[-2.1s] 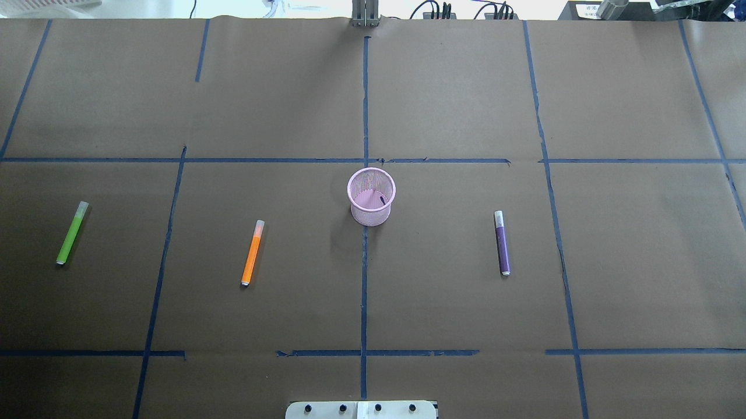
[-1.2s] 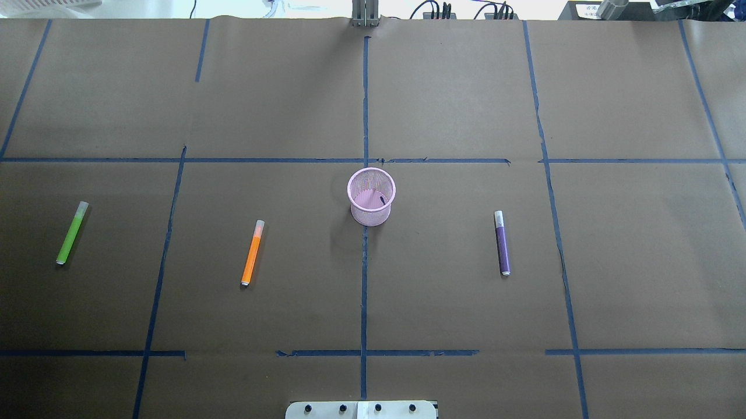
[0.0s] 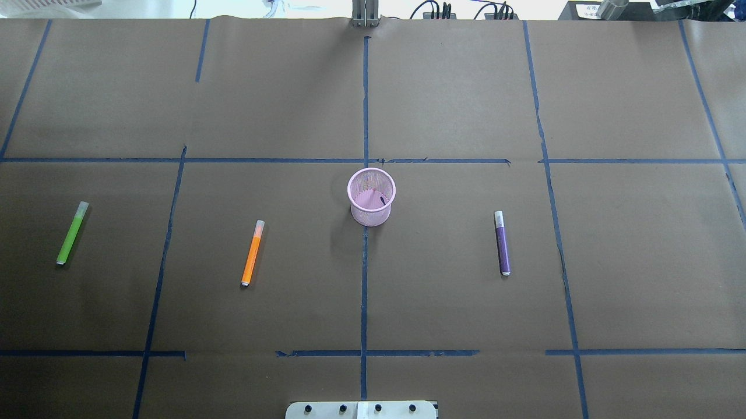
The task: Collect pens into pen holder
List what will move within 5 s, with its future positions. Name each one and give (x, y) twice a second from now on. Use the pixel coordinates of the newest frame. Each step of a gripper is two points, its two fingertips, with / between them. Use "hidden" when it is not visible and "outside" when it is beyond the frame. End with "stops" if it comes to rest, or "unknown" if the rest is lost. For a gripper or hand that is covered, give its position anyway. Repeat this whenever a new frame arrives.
robot's left gripper: outside (20, 154)/(64, 162) (47, 171)/(89, 180) (51, 173)/(92, 182) (53, 175)/(94, 184) (56, 179)/(96, 188) (61, 192)/(100, 203) (61, 199)/(99, 209) (60, 203)/(98, 213) (66, 206)/(95, 214) (76, 210)/(89, 213)

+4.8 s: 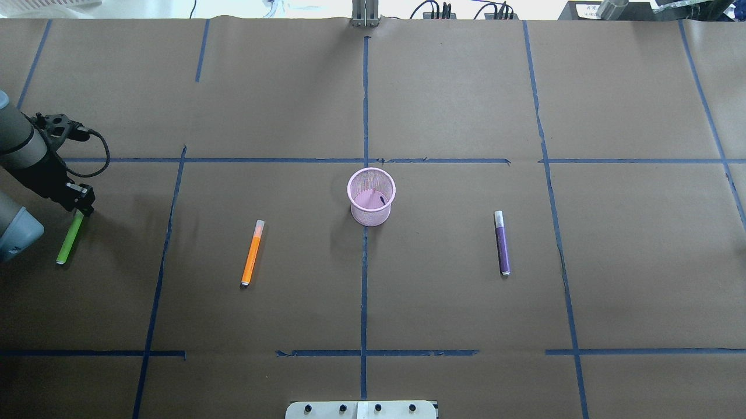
green highlighter pen: (72, 233) (70, 233) (95, 192) (120, 150) (157, 117) (232, 115) (319, 123) (371, 146) (369, 167) (368, 172) (373, 186)
robot's left gripper: (72, 208)/(92, 214) (81, 211)/(87, 212) (84, 193)/(90, 195) (94, 135)/(100, 138) (172, 82)/(179, 84) (270, 88)/(277, 89) (358, 103)/(365, 103) (376, 125)/(383, 126) (367, 141)/(373, 142) (366, 149)/(372, 150) (362, 150)/(381, 154)

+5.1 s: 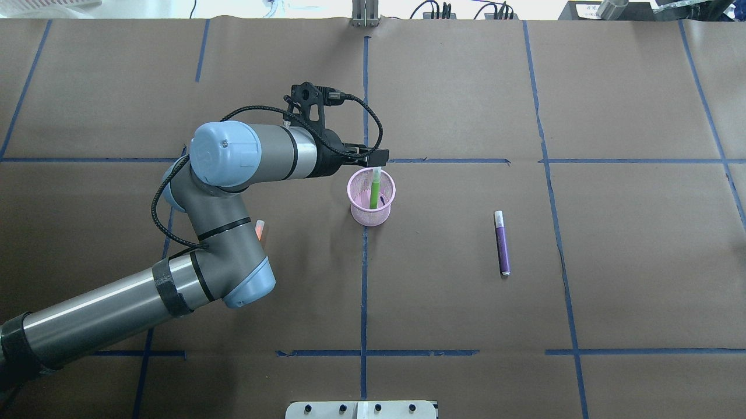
yellow highlighter pen: hidden hidden hidden hidden hidden hidden hidden (695, 91) (613, 90) (533, 95) (442, 113)
robot's left gripper: (358, 149)/(385, 154) (333, 132)/(373, 136) (300, 122)/(343, 122) (274, 123)/(318, 117) (237, 126)/(282, 124) (209, 144)/(252, 147) (214, 179)/(257, 189) (215, 215)/(256, 228) (225, 229)/(265, 240) (232, 231)/(271, 241) (234, 232)/(273, 241)
robot's right gripper: outside outside outside outside outside outside outside (690, 89)/(698, 86) (582, 86)/(589, 84) (509, 92)/(517, 90) (427, 110)/(436, 109)

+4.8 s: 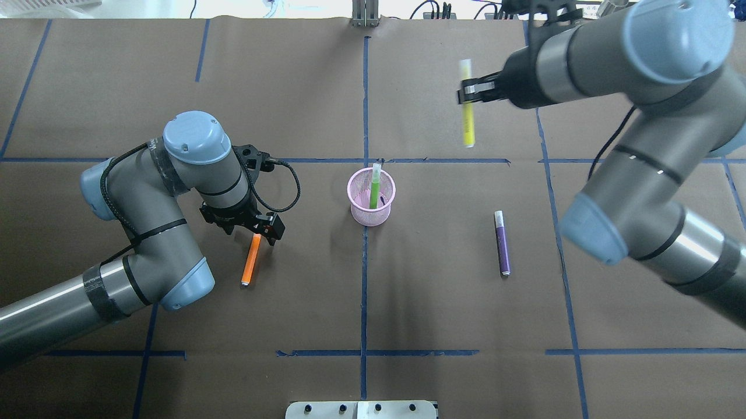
yellow highlighter pen: (467, 104) (405, 126) (381, 131) (370, 148) (366, 168) (368, 186) stops
orange highlighter pen: (253, 253) (253, 253) (253, 253) (253, 253) (253, 253) (253, 253) (253, 253) (253, 253) (252, 252) (248, 247) (245, 221)
robot's left gripper: (234, 231)/(272, 241) (234, 232)/(273, 241) (235, 231)/(274, 241) (235, 231)/(274, 241) (234, 232)/(273, 241) (234, 232)/(273, 242) (234, 232)/(272, 242) (237, 233)/(271, 242) (247, 237)/(264, 241) (251, 234)/(258, 235) (247, 201)/(255, 203)
robot's right gripper: (461, 99)/(470, 98) (397, 121)/(406, 120) (374, 126)/(384, 124) (365, 135)/(374, 134) (360, 161)/(368, 159) (359, 166)/(372, 163) (346, 163)/(387, 154) (366, 137)/(412, 130) (406, 116)/(454, 111) (436, 119)/(484, 113) (473, 160)/(520, 153)

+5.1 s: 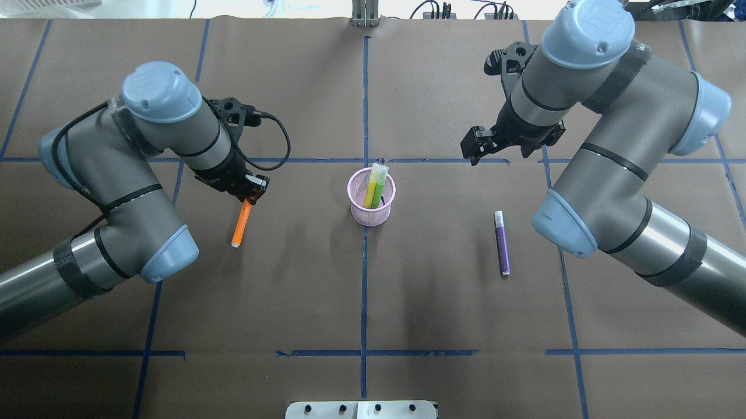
orange highlighter pen: (245, 213) (271, 169) (284, 149) (296, 131) (313, 112) (337, 108) (351, 123) (354, 143) (357, 163) (360, 175) (362, 184)
robot's left gripper: (248, 190)/(255, 192) (271, 151)/(279, 152) (287, 122)/(295, 123) (293, 113)/(302, 113) (304, 92)/(313, 92) (335, 92)/(343, 90) (356, 105)/(364, 104) (357, 115)/(365, 114) (353, 149)/(361, 149) (354, 157)/(362, 157) (340, 159)/(378, 158)
robot's right gripper: (476, 170)/(523, 164) (481, 202)/(527, 196) (478, 209)/(520, 204) (478, 218)/(519, 214) (485, 225)/(526, 222) (482, 227)/(524, 223) (481, 233)/(522, 229) stops

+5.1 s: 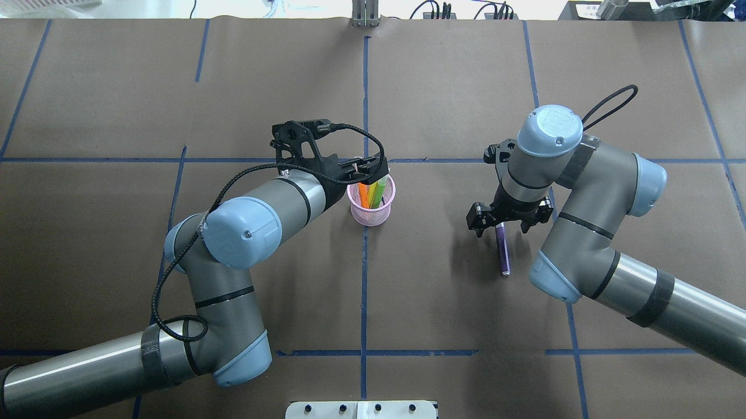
purple highlighter pen: (502, 243) (502, 243) (502, 243) (498, 241) (495, 231) (489, 212) (482, 190) (468, 163) (442, 132) (376, 96) (350, 112)
robot's left gripper: (338, 158)/(381, 156) (321, 136)/(365, 132) (270, 101)/(315, 93) (253, 91)/(298, 83) (221, 78)/(268, 72) (120, 49)/(169, 58) outside/(14, 60) outside outside stops
robot's right gripper: (480, 234)/(521, 231) (483, 235)/(518, 232) (489, 236)/(509, 234) (491, 234)/(499, 233) (488, 224)/(496, 223) (479, 193)/(487, 192) (471, 175)/(479, 173) (457, 147)/(465, 146) (423, 97)/(432, 95) (367, 85)/(376, 83) (351, 112)/(360, 111)

